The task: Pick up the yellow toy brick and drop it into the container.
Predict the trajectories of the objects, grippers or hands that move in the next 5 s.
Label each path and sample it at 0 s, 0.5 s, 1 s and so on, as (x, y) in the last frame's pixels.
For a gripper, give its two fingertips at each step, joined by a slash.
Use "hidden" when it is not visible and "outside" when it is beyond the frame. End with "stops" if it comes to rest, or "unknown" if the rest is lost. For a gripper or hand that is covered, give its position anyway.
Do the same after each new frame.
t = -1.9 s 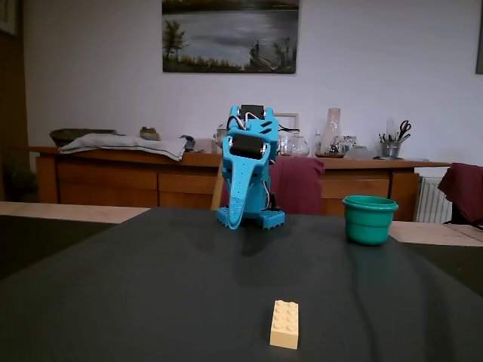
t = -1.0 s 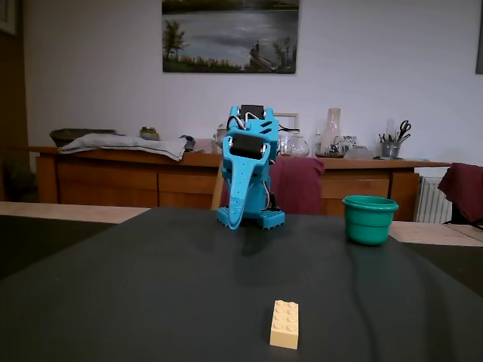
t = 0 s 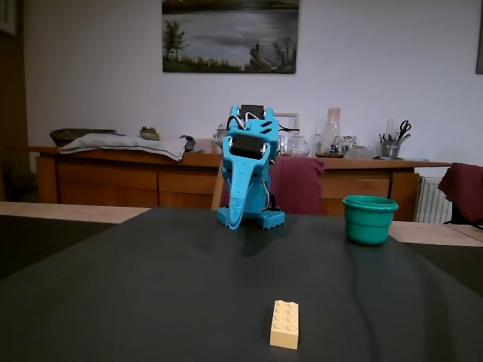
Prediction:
gripper: (234, 223)/(234, 223) (234, 223)/(234, 223) (234, 223)/(234, 223) (234, 223)/(234, 223) (234, 223)/(234, 223) (229, 207)/(229, 207) (230, 199)/(230, 198) (271, 133)/(271, 133) (293, 140)/(293, 140) (283, 215)/(283, 215) (288, 250)/(288, 250)

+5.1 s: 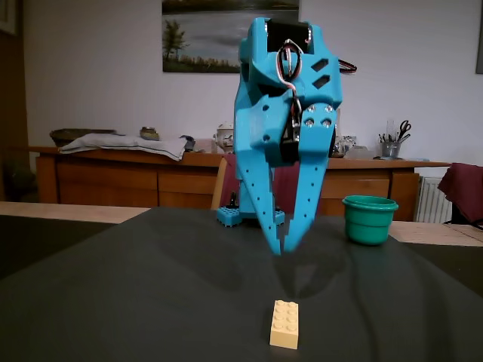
yellow toy brick: (285, 324) (285, 324) (285, 324) (285, 324) (285, 324) (285, 324) (272, 322) (309, 255) (375, 176) (383, 164) (378, 168)
gripper: (286, 251)/(286, 251) (281, 259)/(316, 259) (259, 295)/(299, 297) (267, 305)/(308, 307) (270, 311)/(314, 313) (263, 328)/(304, 330) (263, 326)/(275, 327) (309, 253)/(322, 253) (380, 166)/(388, 165) (374, 152)/(380, 151) (375, 152)/(380, 151)

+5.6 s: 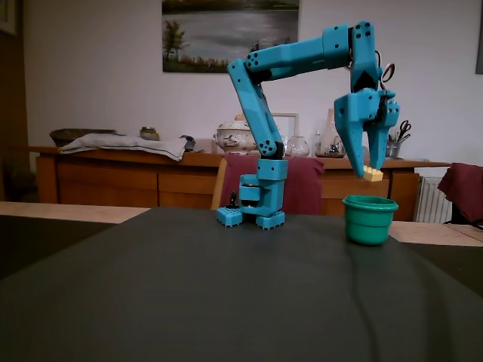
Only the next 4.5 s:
yellow toy brick: (371, 173) (366, 188) (361, 203) hidden hidden hidden hidden hidden hidden hidden
gripper: (364, 176)/(369, 176) (359, 193)/(364, 192) (359, 193)/(369, 192) (385, 74)/(386, 73) outside (261, 65)/(261, 65) (252, 159)/(252, 159) (249, 224)/(249, 224) stops

